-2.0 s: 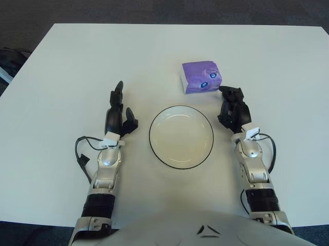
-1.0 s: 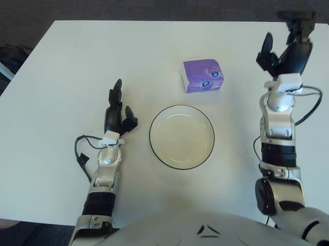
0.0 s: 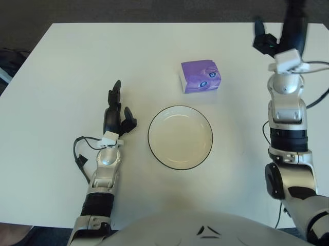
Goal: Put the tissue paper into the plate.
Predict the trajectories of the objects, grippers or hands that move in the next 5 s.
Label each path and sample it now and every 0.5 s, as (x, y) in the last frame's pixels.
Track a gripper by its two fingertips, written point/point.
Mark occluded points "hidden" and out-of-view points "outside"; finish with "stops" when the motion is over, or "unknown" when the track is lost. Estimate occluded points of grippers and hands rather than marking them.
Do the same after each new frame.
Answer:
purple tissue pack: (200, 77) (202, 76) (202, 77) (202, 75) (203, 73) stops
left gripper: (126, 107)/(119, 80) (129, 104)/(122, 77) (131, 104)/(124, 77) (133, 104)/(126, 77) (133, 104)/(126, 77) (133, 104)/(126, 77) (132, 104)/(125, 77) (131, 104)/(125, 77) (130, 104)/(123, 78) (130, 106)/(123, 78) (129, 107)/(122, 80)
right gripper: (258, 17)/(289, 0) (197, 53)/(202, 18) (187, 74)/(183, 39) (189, 79)/(183, 47) (191, 77)/(185, 46) (191, 77)/(186, 48) (191, 77)/(187, 50) (191, 77)/(187, 52) (191, 78)/(187, 53) (191, 79)/(187, 54) (190, 79)/(188, 56)

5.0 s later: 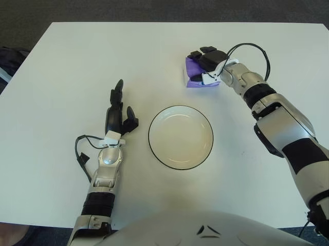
purple tissue pack: (203, 72) (202, 72) (201, 73) (201, 72) (201, 67) (195, 52) (188, 36) (187, 41) (183, 60) (179, 79) (177, 93)
right gripper: (190, 79)/(188, 56) (190, 78)/(187, 57) (190, 77)/(187, 58) (191, 77)/(188, 58) (194, 72)/(191, 53) (195, 59)/(195, 36) (194, 44)/(196, 17) (191, 48)/(192, 21) (190, 67)/(189, 40) (189, 85)/(185, 58) (191, 98)/(184, 72)

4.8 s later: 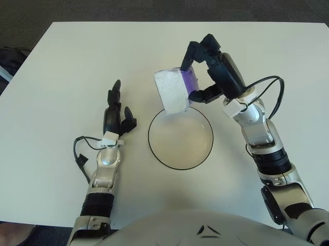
purple tissue pack: (176, 91) (178, 96) (181, 101) (183, 106) (185, 113) (183, 121) (179, 127) (172, 133) (168, 135) stops
right gripper: (189, 96)/(183, 70) (193, 101)/(185, 76) (197, 106)/(186, 82) (201, 111)/(187, 88) (202, 116)/(188, 95) (202, 125)/(185, 104) (199, 131)/(182, 111) (193, 134)/(168, 105) (192, 134)/(160, 93) (194, 132)/(160, 82) (200, 112)/(175, 59)

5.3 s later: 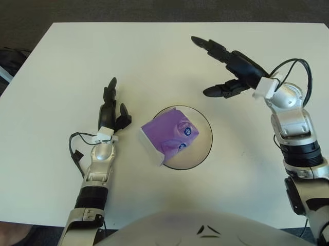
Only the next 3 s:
right gripper: (204, 92)/(192, 37) (215, 73)/(228, 38) (219, 88)/(226, 68) (224, 82)/(228, 72) (224, 84)/(226, 74) (223, 84)/(224, 75) (223, 85)/(223, 76)

